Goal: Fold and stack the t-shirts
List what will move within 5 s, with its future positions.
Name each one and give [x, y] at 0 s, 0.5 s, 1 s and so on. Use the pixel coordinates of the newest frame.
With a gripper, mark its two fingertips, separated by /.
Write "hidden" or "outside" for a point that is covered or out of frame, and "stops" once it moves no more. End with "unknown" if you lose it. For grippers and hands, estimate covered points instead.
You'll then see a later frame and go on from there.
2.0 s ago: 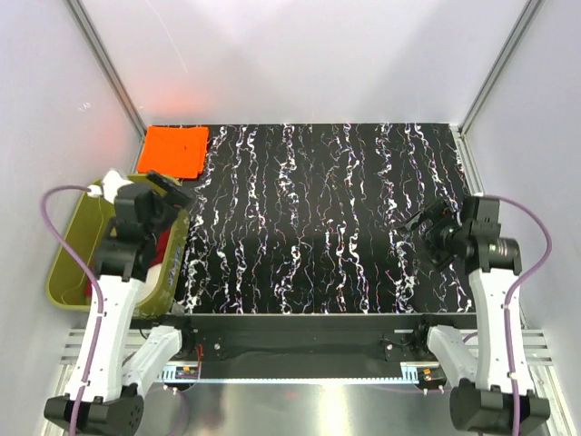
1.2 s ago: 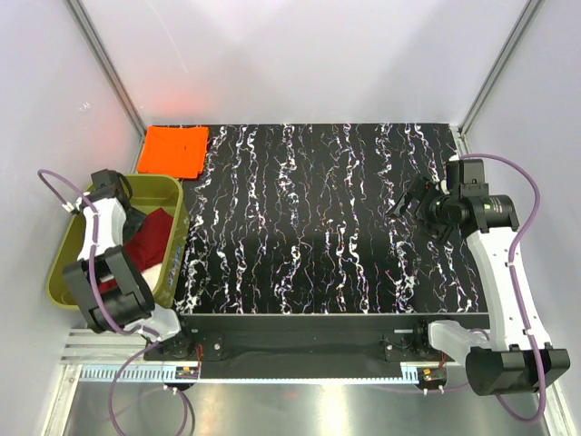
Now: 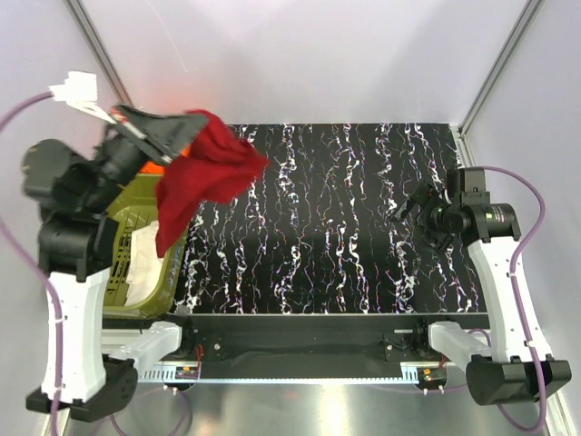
dark red t-shirt: [202, 173] [234, 227] [254, 260] [254, 260] [252, 246] [247, 207] [252, 191] [282, 207] [313, 212] [323, 232] [345, 241]
left gripper: [205, 115]/[207, 121] [224, 188]/[246, 189] [229, 251]/[266, 250] [225, 278]/[258, 280] [235, 249]/[253, 252] [228, 181]/[236, 186] [233, 137]/[235, 143] [244, 133]/[246, 138] [242, 127]/[244, 133] [257, 156]/[263, 162] [251, 210]/[273, 217]
right gripper: [393, 219]/[432, 252] [371, 230]/[404, 259] [341, 243]/[368, 265] [315, 256]/[335, 266] [319, 246]/[332, 253] [329, 219]/[336, 225] [352, 199]/[356, 204] [391, 196]/[393, 200] [414, 196]/[416, 201] [412, 200]/[419, 207] [396, 220]/[417, 233]

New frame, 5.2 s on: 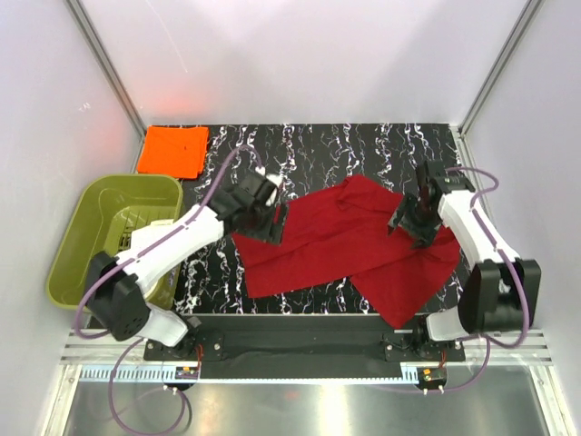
dark red t-shirt: [356, 245] [356, 245] [356, 245] [357, 245] [358, 243] [358, 234] [357, 233] [357, 232] [357, 232] [354, 231] [341, 228]
left gripper: [249, 236]/[278, 243] [247, 241]/[273, 246] [250, 226]/[275, 231] [258, 238]/[277, 243] [268, 217]/[273, 218] [245, 204]/[262, 206] [233, 214]/[255, 216] [231, 218]/[254, 218] [232, 216]/[260, 216] [239, 219]/[251, 219] [242, 207]/[248, 206]
right gripper: [389, 231]/[416, 246] [377, 268]/[392, 276] [373, 276]/[385, 280] [371, 274]/[382, 279] [370, 273]/[381, 278] [370, 268]/[386, 277] [367, 272]/[385, 284] [363, 279]/[382, 291] [362, 279]/[379, 288] [365, 277]/[377, 284] [371, 260]/[376, 262]

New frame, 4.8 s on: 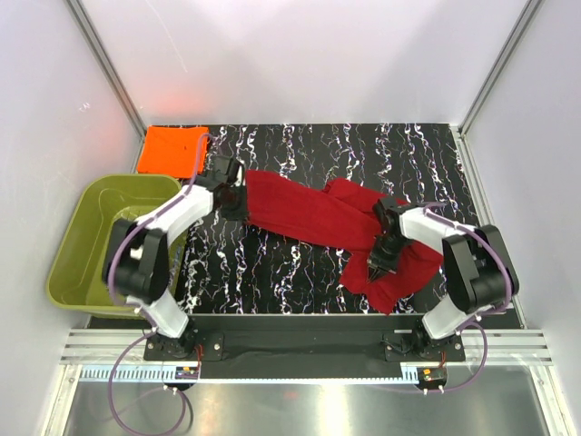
dark red t-shirt: [350, 231] [331, 225] [336, 225] [336, 226] [336, 226] [336, 226] [335, 227] [331, 232] [327, 237] [324, 234] [319, 226]
left gripper: [241, 220]/[247, 219] [243, 192]/[250, 191] [213, 209]/[240, 206] [217, 209]/[238, 207] [222, 210]/[237, 208] [227, 213]/[237, 210] [228, 214]/[234, 212] [224, 221]/[230, 218] [221, 227]/[226, 225] [220, 233]/[225, 230] [220, 242]/[225, 239]
right gripper: [369, 279]/[374, 281] [373, 237]/[379, 239] [369, 240]/[374, 241] [369, 247]/[374, 248] [369, 253]/[374, 254] [369, 253]/[373, 254] [367, 256]/[372, 257] [360, 273]/[367, 275] [353, 288]/[363, 290] [359, 259]/[378, 264] [355, 249]/[378, 256]

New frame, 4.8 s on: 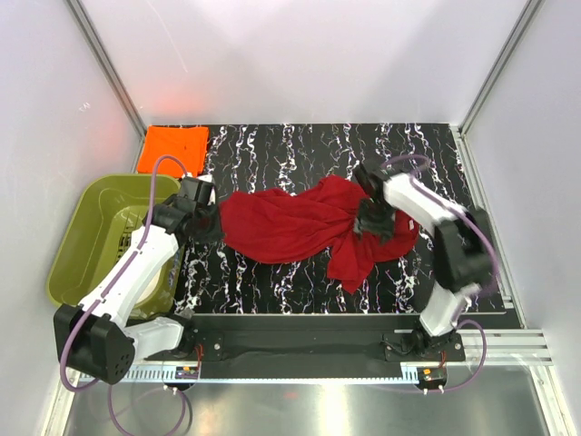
dark red t-shirt: [320, 226] [316, 225] [315, 224] [315, 224] [322, 213] [335, 194] [363, 222] [367, 246] [330, 223] [325, 189] [337, 161]
left gripper: [219, 241]/[224, 238] [221, 243]/[227, 241] [222, 245]/[227, 243] [221, 246]/[227, 243] [218, 224]/[222, 221] [211, 185]/[214, 181] [188, 174]/[191, 174] [189, 167]/[193, 170] [230, 159]/[235, 158] [230, 162]/[235, 161] [194, 124]/[199, 126]
right gripper: [357, 237]/[383, 244] [350, 274]/[367, 282] [347, 288]/[358, 296] [351, 286]/[358, 291] [398, 241]/[401, 246] [475, 163]/[473, 170] [534, 132]/[535, 138] [519, 117]/[523, 121] [417, 108]/[420, 113] [411, 107]/[414, 112] [481, 89]/[485, 90]

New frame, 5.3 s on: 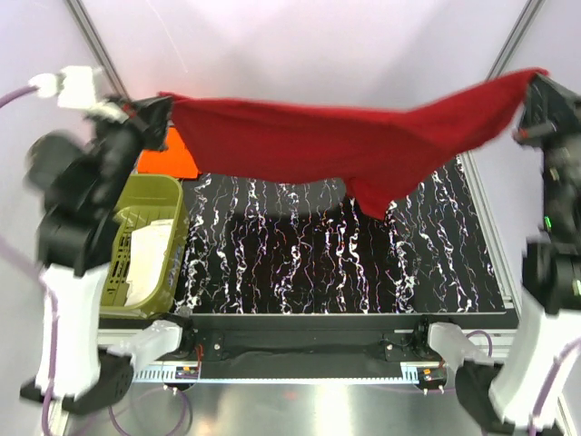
dark red t-shirt: [347, 142] [352, 221] [351, 216] [349, 230] [343, 303] [333, 248] stops
left gripper: [168, 96]/[172, 100] [113, 168]/[118, 172] [99, 172]/[105, 176] [86, 179]/[93, 183] [102, 187]/[108, 190] [224, 138]/[226, 142] [225, 152]/[229, 154] [227, 166]/[231, 166] [227, 180]/[233, 178] [224, 187]/[230, 186] [223, 197]/[229, 195]
right gripper: [534, 75]/[539, 74] [561, 148]/[568, 147] outside outside outside [450, 88]/[450, 94] [439, 113]/[440, 119] [428, 139]/[430, 144] [419, 165]/[422, 169] [427, 189]/[430, 193] [424, 204]/[428, 208]

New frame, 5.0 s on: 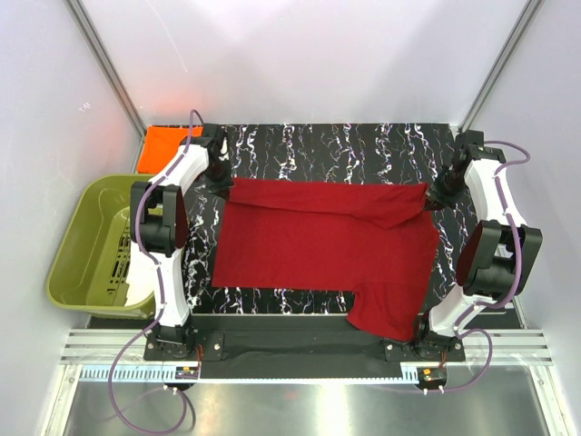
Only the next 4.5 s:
dark red t-shirt: [336, 246] [336, 246] [336, 246] [336, 246] [336, 246] [336, 246] [340, 239] [343, 233] stops
left gripper: [223, 198]/[229, 196] [223, 203]/[229, 202] [223, 208]/[229, 206] [212, 203]/[236, 200] [230, 182]/[240, 180] [235, 187]/[242, 186] [236, 188]/[245, 186] [228, 182]/[247, 177] [228, 190]/[255, 185] [235, 200]/[260, 197]
right gripper: [424, 205]/[428, 209] [424, 205]/[428, 209] [426, 208]/[429, 212] [417, 215]/[437, 232] [425, 184]/[435, 199] [423, 183]/[430, 190] [427, 169]/[434, 178] [423, 177]/[434, 190] [404, 205]/[417, 220] [394, 219]/[404, 228]

